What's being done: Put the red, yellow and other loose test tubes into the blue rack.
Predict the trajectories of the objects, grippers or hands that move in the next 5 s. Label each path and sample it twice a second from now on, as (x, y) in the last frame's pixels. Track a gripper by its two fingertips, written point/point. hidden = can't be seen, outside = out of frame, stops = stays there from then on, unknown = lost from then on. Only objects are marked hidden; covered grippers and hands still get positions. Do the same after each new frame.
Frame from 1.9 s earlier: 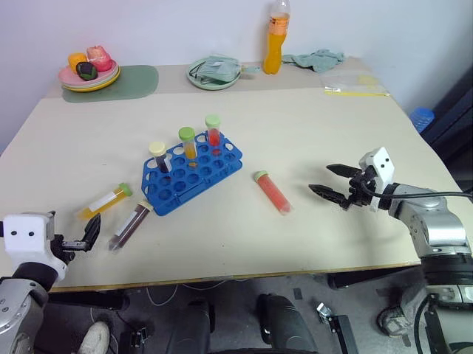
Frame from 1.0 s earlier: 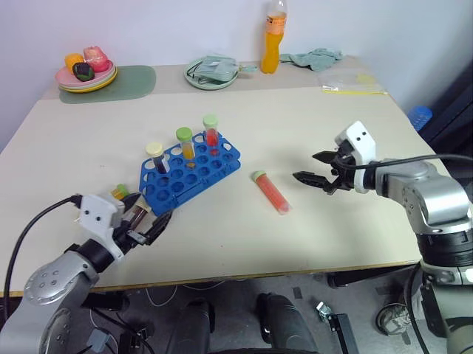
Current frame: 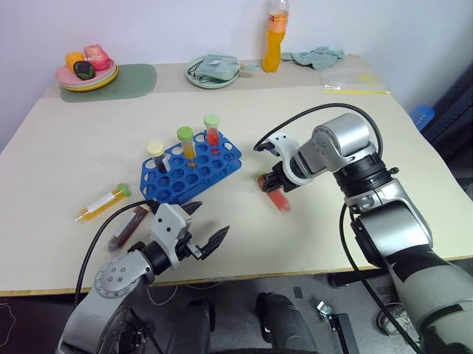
red test tube with green cap: (273, 192) (244, 152) (225, 129) (222, 133) (222, 147) (222, 150) (222, 150) (222, 150) (225, 149) (230, 149) (231, 149)
yellow test tube with green cap: (104, 202) (100, 204) (98, 205) (98, 205) (98, 205) (98, 205) (98, 205) (90, 201) (121, 174) (185, 144) (204, 145)
left gripper: (202, 202)/(229, 226) (189, 200)/(217, 220) (172, 190)/(202, 207) (170, 187)/(201, 203) (164, 185)/(196, 202) (92, 179)/(127, 195) (81, 190)/(104, 209) (83, 195)/(95, 208) (114, 173)/(128, 180) (176, 149)/(192, 149) (196, 150)/(211, 150)
right gripper: (262, 189)/(272, 180) (235, 153)/(247, 144) (215, 123)/(231, 120) (213, 128)/(228, 125) (202, 130)/(227, 118) (208, 134)/(232, 115) (210, 186)/(226, 157) (217, 213)/(227, 180) (221, 213)/(232, 183) (226, 209)/(238, 181) (228, 207)/(241, 181)

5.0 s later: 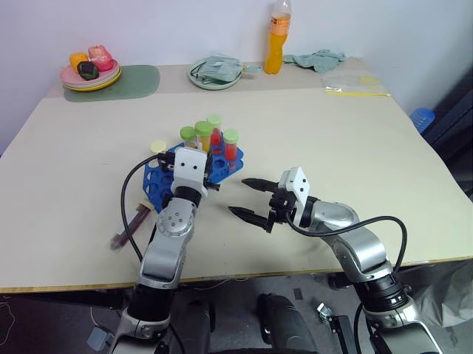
yellow test tube with green cap: (204, 145) (208, 147) (210, 152) (208, 161) (202, 164) (199, 164) (201, 163) (205, 163) stops
dark brown test tube with cream cap: (132, 225) (133, 224) (134, 223) (134, 223) (128, 227) (125, 228) (86, 204) (148, 169) (179, 163) (185, 162) (183, 164)
left gripper: (196, 150)/(211, 150) (200, 152)/(216, 152) (201, 157)/(217, 157) (155, 121)/(192, 129) (94, 171)/(131, 184) (116, 213)/(133, 223) (83, 197)/(95, 202) (139, 165)/(157, 169) (169, 159)/(187, 161) (176, 159)/(193, 160) (175, 160)/(191, 162)
right gripper: (228, 207)/(241, 181) (228, 206)/(241, 180) (226, 206)/(240, 180) (226, 206)/(239, 179) (222, 208)/(236, 180) (221, 209)/(233, 181) (221, 209)/(234, 181) (217, 209)/(229, 181) stops

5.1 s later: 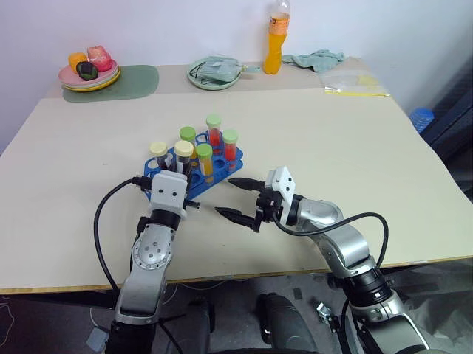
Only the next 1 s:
dark brown test tube with cream cap: (183, 164) (178, 177) (178, 179)
left gripper: (174, 161)/(191, 162) (166, 167)/(200, 169) (108, 200)/(145, 210)
right gripper: (214, 208)/(228, 180) (216, 209)/(228, 181) (285, 190)/(298, 165)

